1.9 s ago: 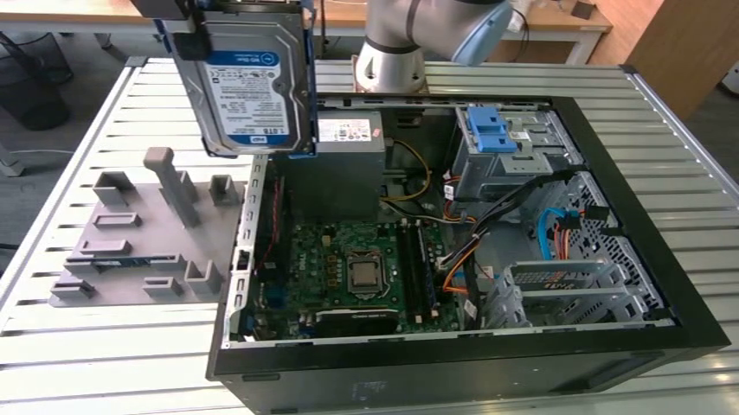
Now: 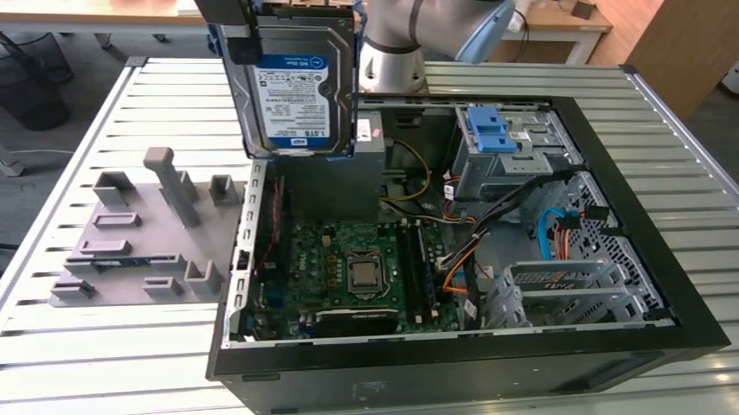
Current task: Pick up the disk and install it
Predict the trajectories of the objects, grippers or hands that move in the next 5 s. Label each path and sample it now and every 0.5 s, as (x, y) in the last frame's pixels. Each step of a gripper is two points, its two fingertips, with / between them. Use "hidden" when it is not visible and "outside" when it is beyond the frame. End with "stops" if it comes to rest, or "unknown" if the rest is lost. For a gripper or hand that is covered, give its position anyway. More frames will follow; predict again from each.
hard disk in blue caddy: (293, 83) (299, 84) (307, 86) (319, 88) (332, 89) (341, 89) (350, 90) (361, 90) (374, 91) (385, 91) (397, 92)
gripper: (253, 45)/(248, 64) (258, 48)/(253, 67) (267, 50)/(263, 69) (282, 51)/(279, 70) (296, 51)/(293, 70) (305, 52)/(303, 71) (312, 52)/(311, 71) (322, 53)/(321, 72) (335, 53)/(335, 72) (350, 54)/(351, 72) (367, 54)/(369, 73)

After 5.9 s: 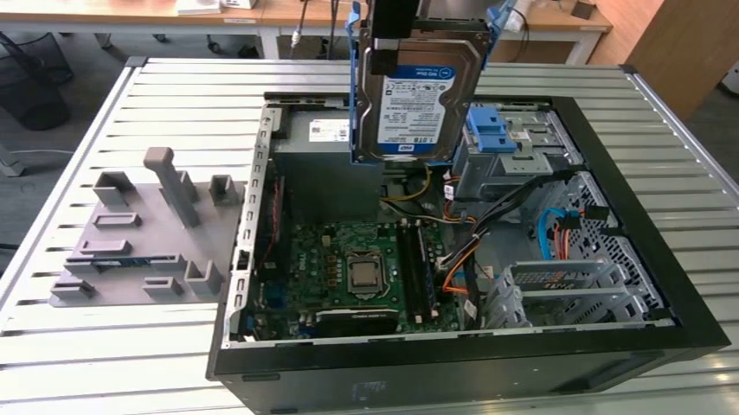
hard disk in blue caddy: (417, 92) (417, 94) (418, 96) (419, 100) (420, 107) (428, 114) (437, 119) (451, 122) (455, 132) (460, 146) (469, 155)
gripper: (379, 55)/(381, 73) (379, 55)/(382, 73) (380, 56)/(382, 75) (380, 61)/(383, 81) (382, 70)/(384, 90) (384, 78)/(387, 100) (405, 80)/(408, 101) (413, 83)/(417, 105) (415, 94)/(419, 116) (418, 107)/(423, 131) (423, 115)/(429, 140)

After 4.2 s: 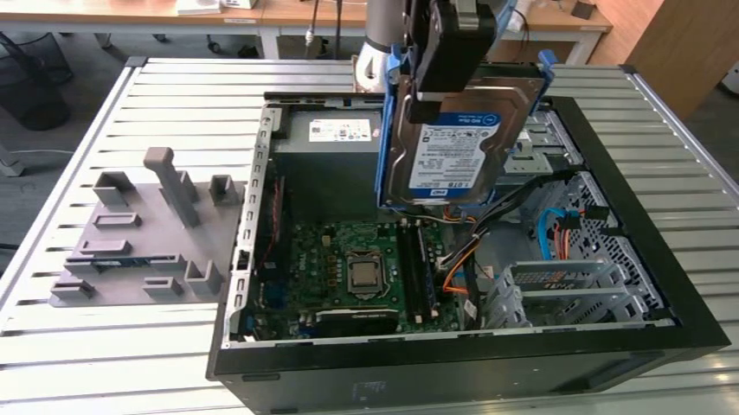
hard disk in blue caddy: (456, 136) (463, 150) (474, 158) (482, 169) (487, 182) (498, 193) (513, 204) (529, 208) (542, 211) (553, 212) (557, 214)
gripper: (416, 99)/(421, 122) (419, 111)/(424, 135) (430, 118)/(435, 143) (441, 129)/(447, 155) (446, 145)/(453, 173) (458, 156)/(466, 185) (471, 166)/(479, 196) (487, 173)/(496, 204) (508, 175)/(518, 205) (516, 176)/(527, 206) (516, 177)/(527, 207)

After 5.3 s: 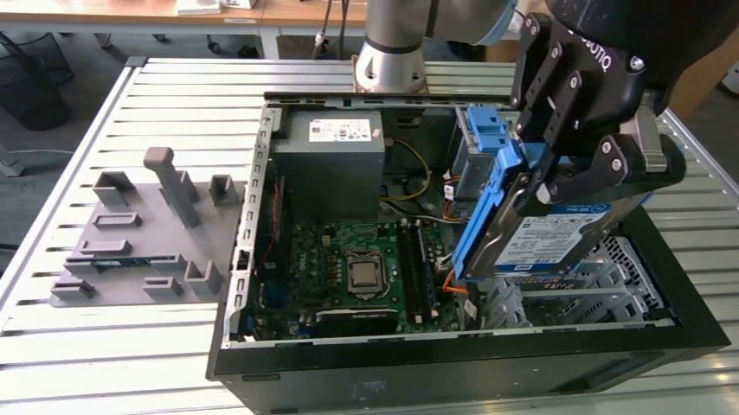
hard disk in blue caddy: (558, 216) (571, 216) (583, 217) (593, 217) (605, 218) (611, 218) (617, 219) (624, 220) (624, 223) stops
gripper: (517, 179)/(528, 209) (529, 180)/(541, 210) (543, 181)/(556, 211) (552, 182)/(565, 211) (565, 182)/(579, 211) (573, 182)/(588, 212) (580, 183)/(594, 212) (586, 183)/(601, 213) (590, 185)/(605, 214) stops

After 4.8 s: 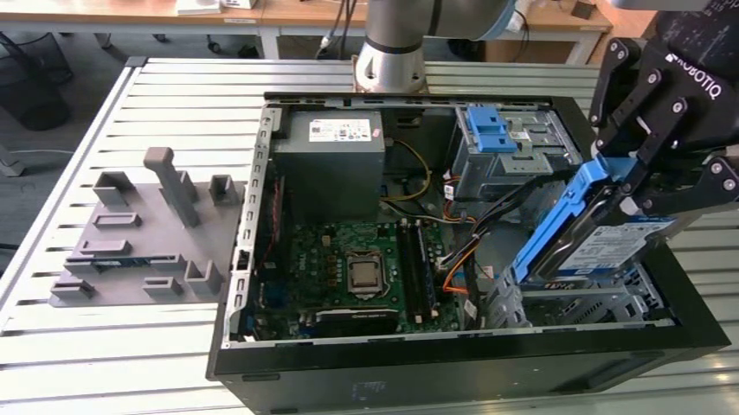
hard disk in blue caddy: (625, 228) (623, 230) (621, 232) (618, 235) (616, 237) (613, 239) (610, 241) (608, 244) (606, 247) (602, 250) (599, 252)
gripper: (591, 189)/(606, 218) (591, 191)/(606, 220) (589, 194)/(604, 222) (587, 196)/(602, 225) (585, 199)/(600, 228) (583, 202)/(597, 231) (580, 206)/(594, 234) (578, 209)/(591, 237) (575, 213)/(588, 241) (572, 217)/(585, 244) (569, 221)/(582, 248)

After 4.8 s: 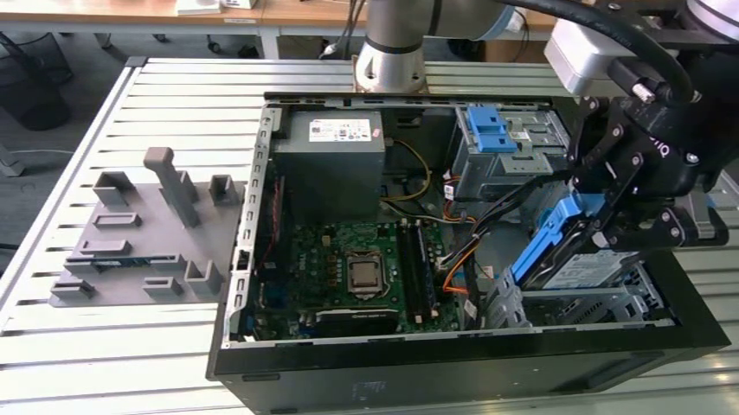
hard disk in blue caddy: (600, 251) (598, 254) (595, 257) (593, 259) (591, 261) (589, 263) (587, 265) (585, 267) stops
gripper: (570, 219)/(583, 247) (567, 223)/(580, 251) (565, 226)/(577, 254) (563, 230)/(575, 257) (561, 233)/(572, 260) (558, 236)/(570, 263) (556, 239)/(567, 265) (554, 242)/(565, 268) (552, 245)/(562, 271) stops

